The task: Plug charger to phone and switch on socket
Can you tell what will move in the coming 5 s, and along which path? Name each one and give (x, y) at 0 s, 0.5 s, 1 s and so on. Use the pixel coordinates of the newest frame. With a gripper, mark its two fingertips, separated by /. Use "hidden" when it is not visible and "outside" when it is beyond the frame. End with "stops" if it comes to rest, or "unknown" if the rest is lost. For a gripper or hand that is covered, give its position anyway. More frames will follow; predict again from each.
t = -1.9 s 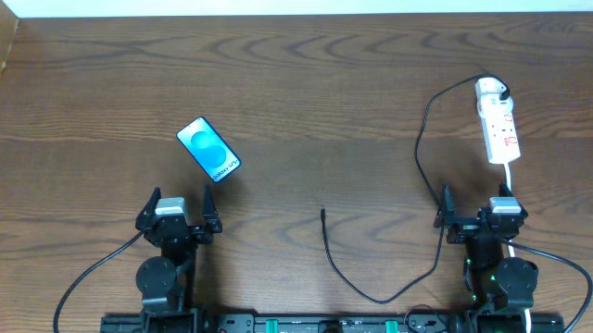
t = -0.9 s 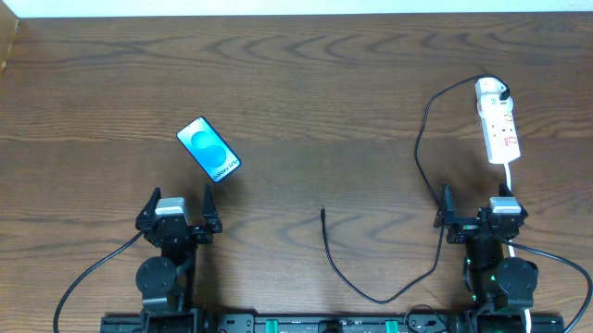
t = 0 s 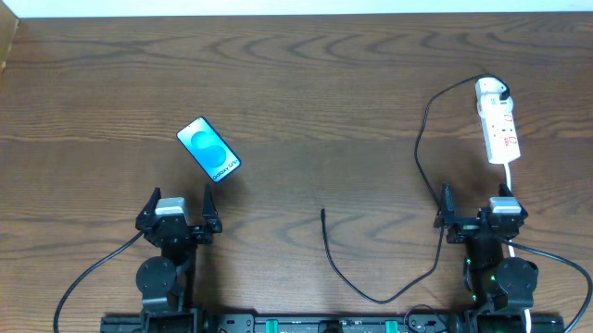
robot's left gripper: (162, 190)/(207, 187) (162, 190)/(207, 187) (162, 190)/(207, 187) (162, 190)/(207, 187) (162, 190)/(207, 187) (171, 186)/(216, 188) (164, 185)/(210, 185) (157, 156)/(204, 155) (154, 128)/(200, 119) (170, 121)/(187, 116) (151, 121)/(196, 99)

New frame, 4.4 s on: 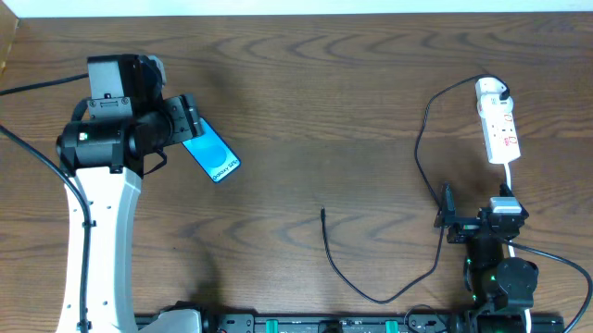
robot's left gripper: (161, 123)/(196, 114) (154, 124)/(200, 105) (161, 120)/(202, 97) (181, 147)/(217, 125) (184, 147)/(219, 126) (190, 148)/(226, 129) (190, 162)/(226, 144) (176, 150)/(213, 128) (189, 161)/(223, 139) stops

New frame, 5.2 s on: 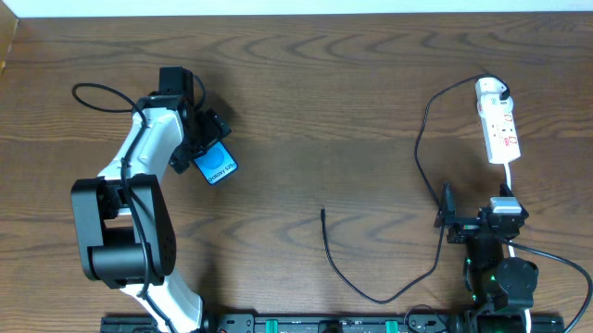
robot's left gripper: (188, 161)/(220, 135) (189, 166)/(221, 141) (191, 171)/(223, 147) (191, 169)/(223, 145) (191, 166)/(223, 142) (191, 166)/(223, 143) (191, 166)/(223, 143) (188, 169)/(221, 147) (184, 169)/(218, 148) stops

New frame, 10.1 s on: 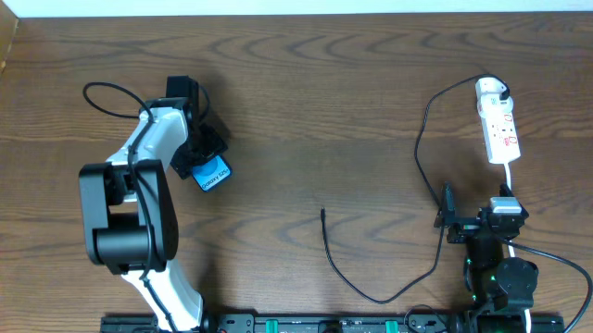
blue-screen smartphone: (202, 157) (195, 147) (195, 149) (197, 155) (202, 165) (200, 172) stops
robot's left gripper: (192, 170)/(216, 154) (184, 152)/(209, 133) (185, 155)/(210, 137) (188, 166)/(213, 148) (191, 175)/(216, 158) (206, 169)/(207, 168) (198, 174)/(215, 162) (184, 179)/(215, 158) (178, 182)/(208, 161) (177, 182)/(210, 159) (181, 179)/(214, 156)

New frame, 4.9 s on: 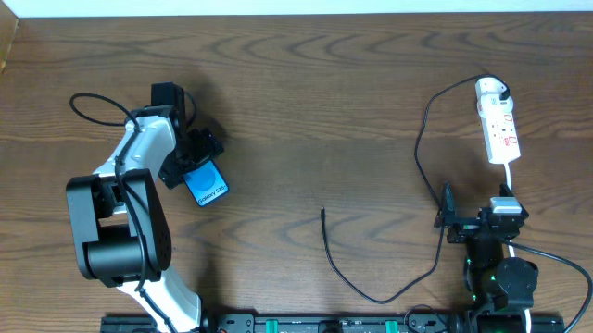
robot's left gripper: (181, 179)/(214, 156) (182, 181)/(215, 159) (182, 180)/(215, 158) (179, 181)/(213, 159) (179, 181)/(213, 159) (179, 181)/(213, 159) (183, 179)/(209, 162) (183, 179)/(208, 162) (183, 181)/(208, 164) (178, 173)/(204, 156) (181, 183)/(207, 166)

